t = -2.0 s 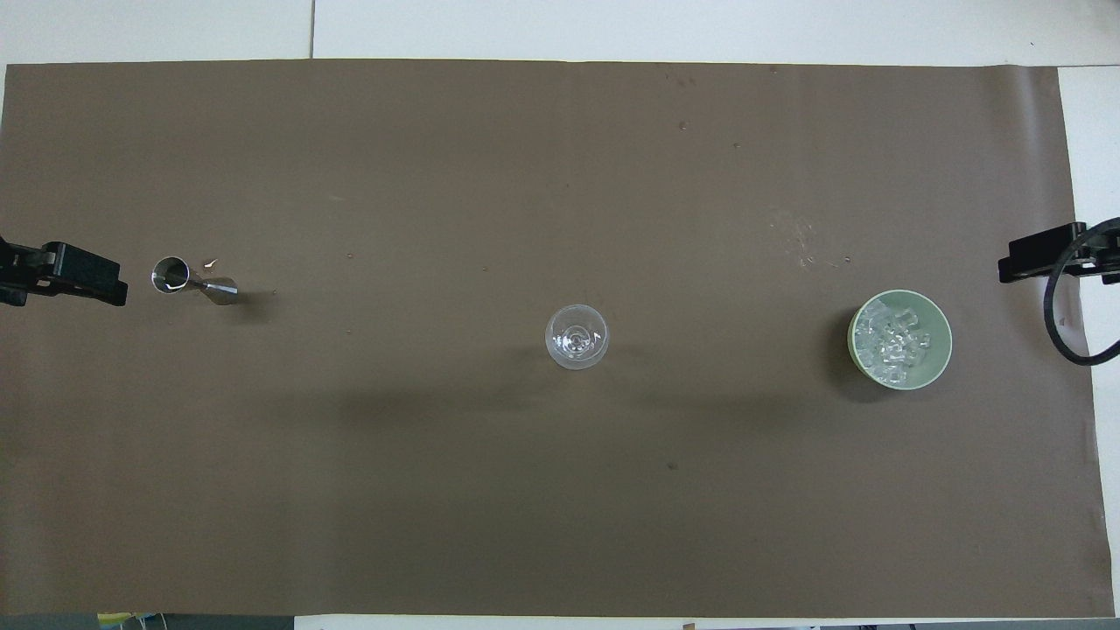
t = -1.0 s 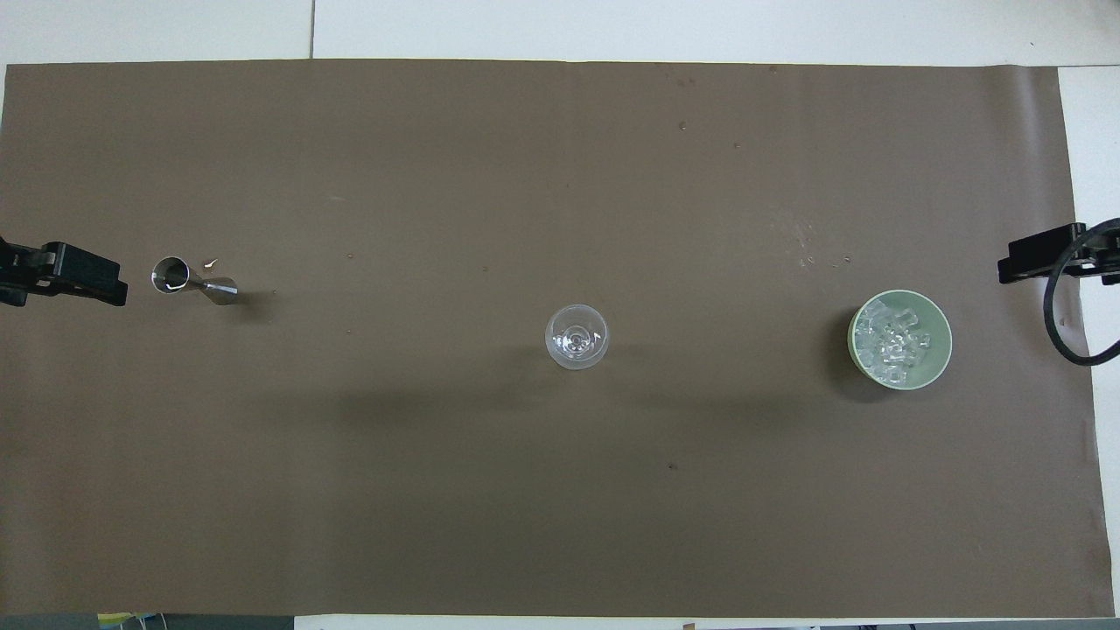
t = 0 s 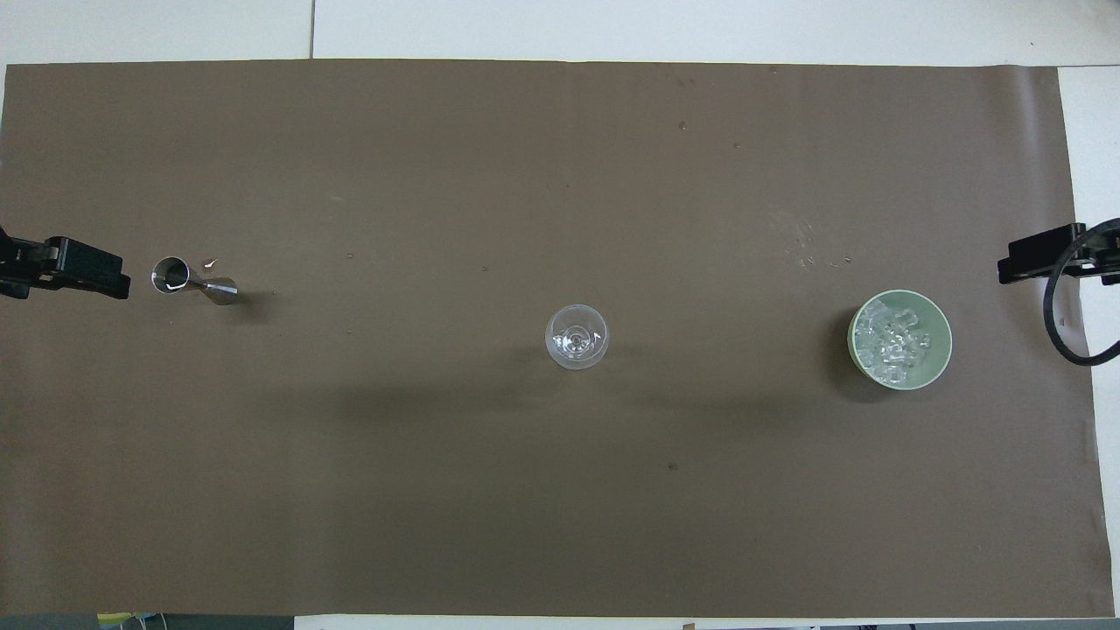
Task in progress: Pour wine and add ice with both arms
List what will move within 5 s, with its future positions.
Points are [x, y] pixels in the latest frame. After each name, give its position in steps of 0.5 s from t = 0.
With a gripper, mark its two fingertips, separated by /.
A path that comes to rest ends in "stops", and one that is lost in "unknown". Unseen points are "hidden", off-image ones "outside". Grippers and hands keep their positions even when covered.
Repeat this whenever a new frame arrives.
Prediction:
robot's left gripper: [118, 288]/[24, 289] [119, 222]/[28, 225] [172, 169]/[94, 171] [178, 188]/[101, 195] [174, 200]/[122, 254] [139, 192]/[122, 260] [108, 232]/[109, 295] [138, 257]/[155, 315] [146, 277]/[175, 329] [180, 263]/[215, 311] [186, 258]/[221, 304]

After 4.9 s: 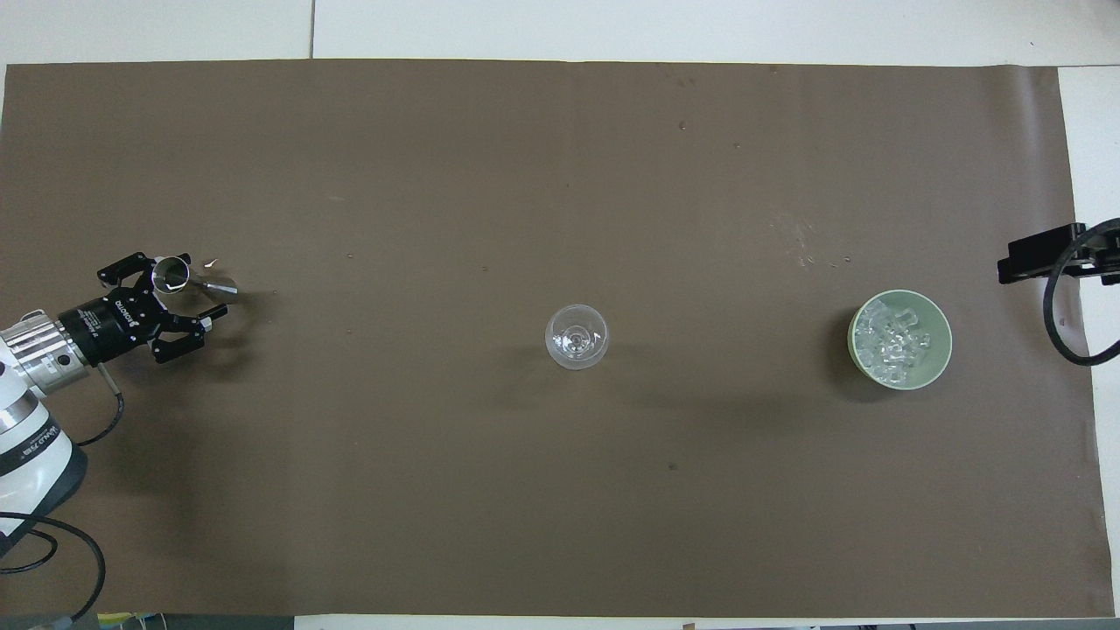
steel jigger: [194, 282] [192, 280] [185, 273] [174, 260] [228, 247] [344, 248] [445, 274] [502, 299] [521, 310] [533, 322] [531, 313]
robot's left gripper: [186, 258]/[222, 304] [202, 266]/[213, 280] [193, 264]/[202, 275] [184, 245]/[194, 258] [247, 233]/[256, 248] [354, 236]/[362, 252] [449, 262]/[456, 279] [495, 287]/[500, 305] [512, 292]/[513, 309] [523, 302]/[523, 319] [513, 292]/[511, 309]

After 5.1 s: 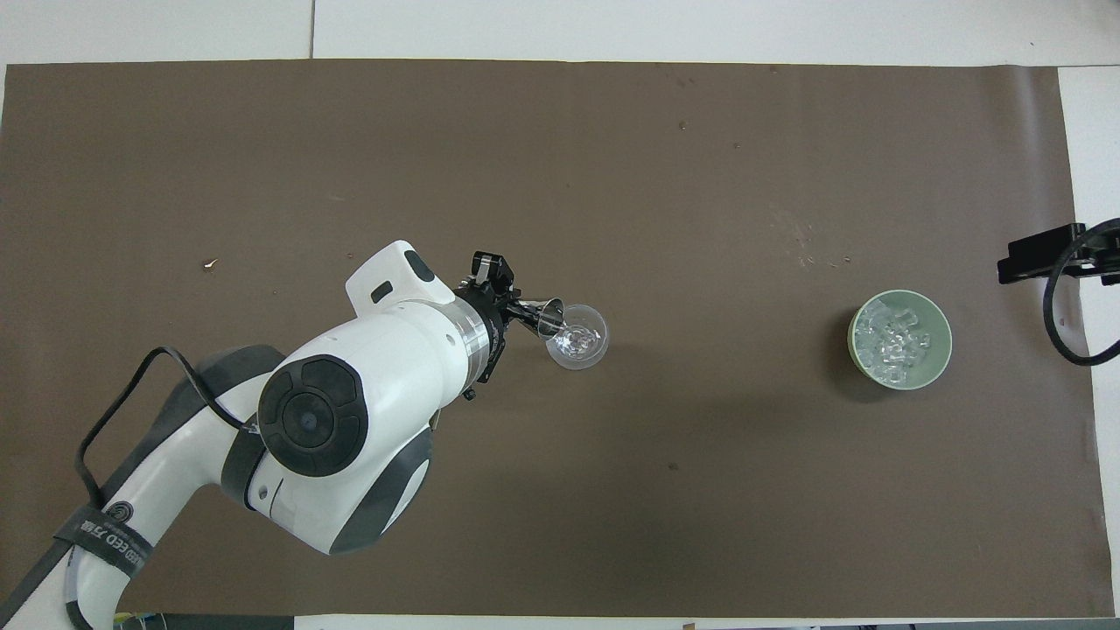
steel jigger: [530, 311] [530, 308] [529, 310] [531, 313] [527, 311] [521, 311] [510, 302] [479, 250] [394, 218] [265, 209] [183, 223]
robot's left gripper: [512, 289]/[511, 306] [527, 293]/[523, 309] [522, 286]/[517, 303] [524, 302]/[518, 318] [526, 298]/[520, 315] [514, 297]/[508, 314] [497, 292]/[494, 309] [456, 235]/[459, 253] [395, 213]/[400, 230] [262, 201]/[269, 217] [174, 217]/[183, 230]
robot's right gripper: [1105, 272]/[1007, 271] [1105, 272]/[1007, 271] [1105, 272]/[1007, 271] [1105, 272]/[1007, 271] [1105, 272]/[1007, 271] [1105, 272]/[1007, 271] [1105, 272]/[1007, 271] outside/[1049, 273] [1102, 286]/[1011, 292] [989, 279]/[914, 291] [954, 295]/[888, 310]

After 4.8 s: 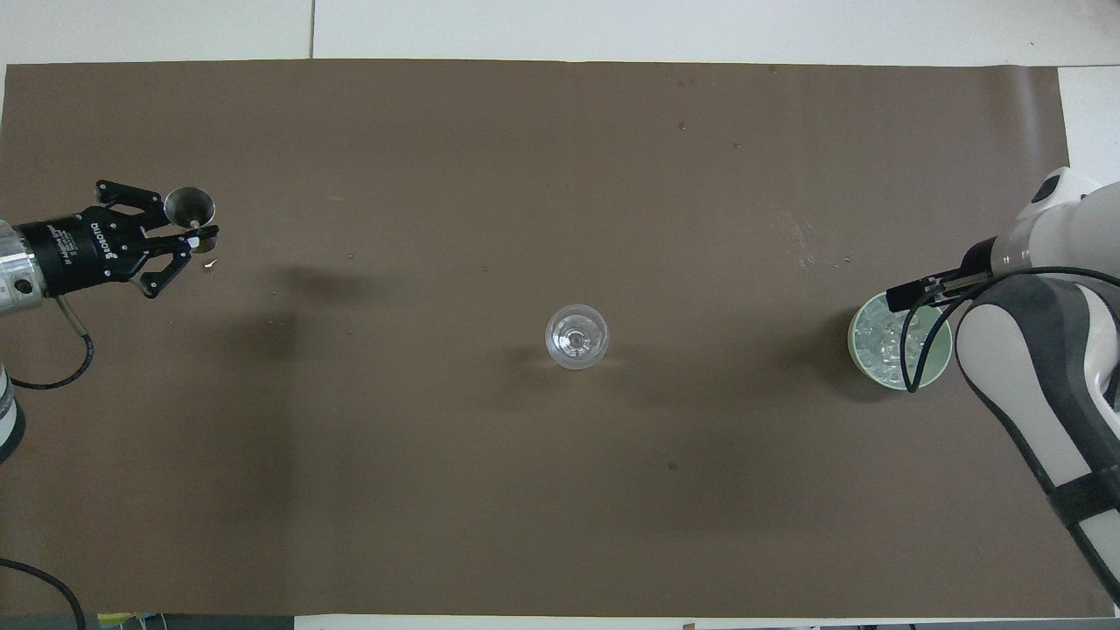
steel jigger: [193, 217] [168, 233] [153, 257] [174, 275] stops
robot's left gripper: [200, 212]/[208, 226] [176, 225]/[187, 236] [163, 249]/[174, 258] [185, 265]/[196, 273] [173, 260]/[198, 277] [151, 261]/[199, 299] [147, 288]/[184, 340] [77, 270]/[96, 336] [70, 201]/[71, 272] [179, 185]/[143, 247] [217, 216]/[151, 254]
robot's right gripper: [961, 286]/[892, 301] [946, 305]/[884, 320] [921, 310]/[884, 321] [910, 324]/[875, 335] [917, 335]/[884, 347] [919, 337]/[882, 350] [914, 341]/[880, 354] [906, 346]/[884, 354] stops

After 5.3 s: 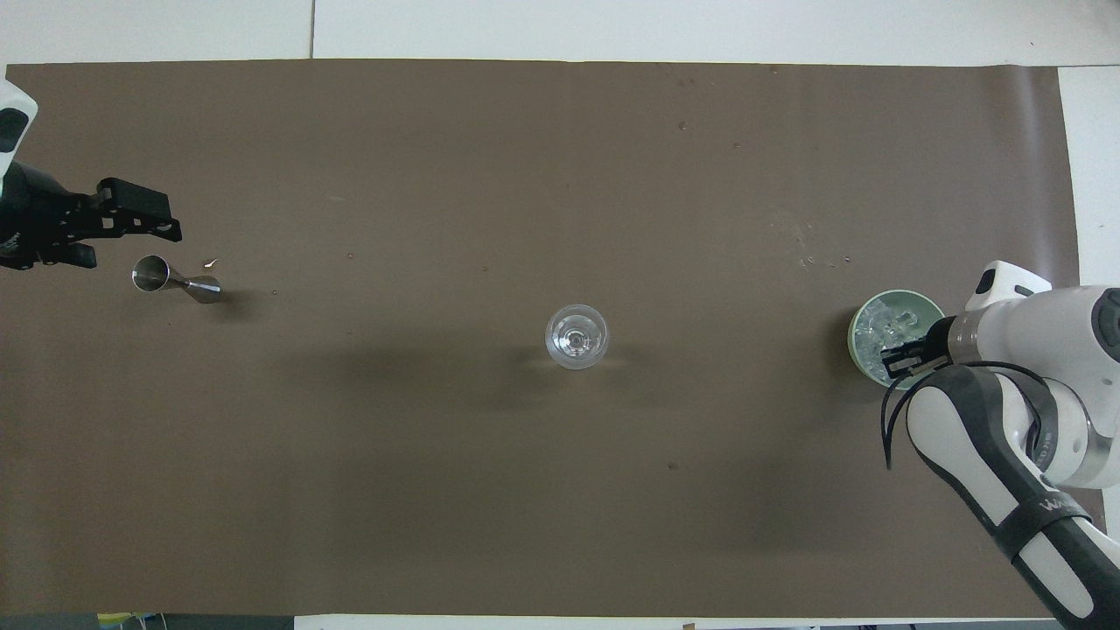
clear ice cube: [887, 362] hidden hidden hidden hidden hidden hidden hidden hidden hidden [576, 338]
robot's left gripper: [168, 232]/[87, 257] [138, 276]/[45, 291] [140, 289]/[48, 297] [137, 278]/[45, 286] stops
robot's right gripper: [903, 349]/[887, 355] [925, 317]/[908, 323] [872, 287]/[850, 293] [734, 298]/[709, 300] [585, 324]/[562, 325] [591, 327]/[570, 327] [595, 336]/[574, 337] [596, 341]/[575, 341] [598, 339]/[569, 339] [601, 335]/[565, 335] [721, 291]/[666, 292]

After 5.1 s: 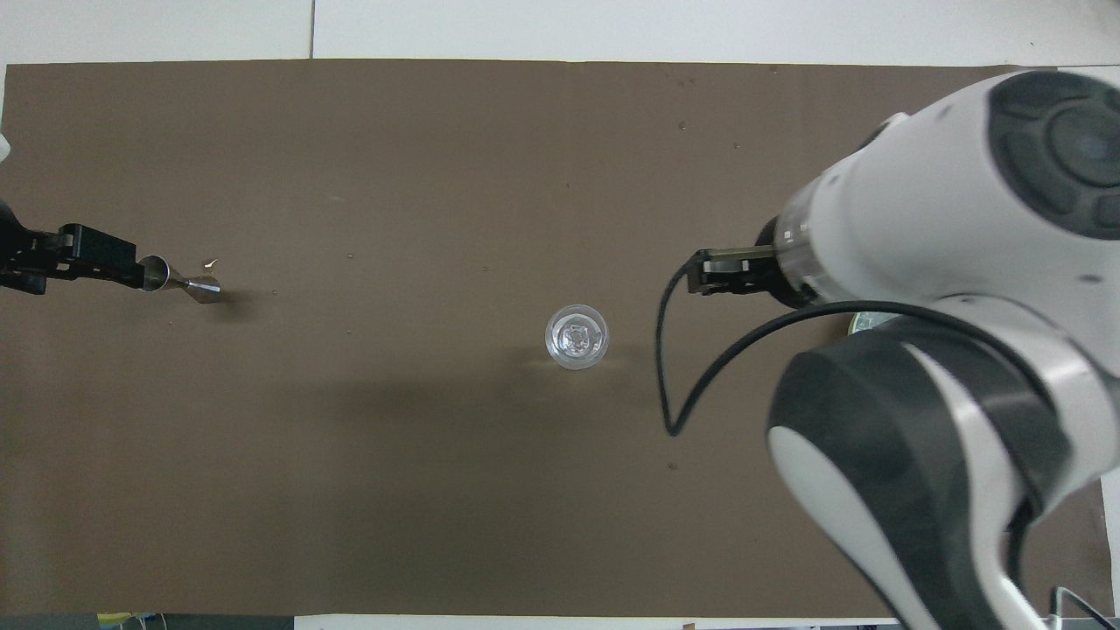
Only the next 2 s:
robot's right gripper: [769, 283]/[703, 285] [983, 273]/[888, 276] [1048, 289]/[949, 285] [1055, 280]/[955, 276] [1077, 279]/[977, 277]

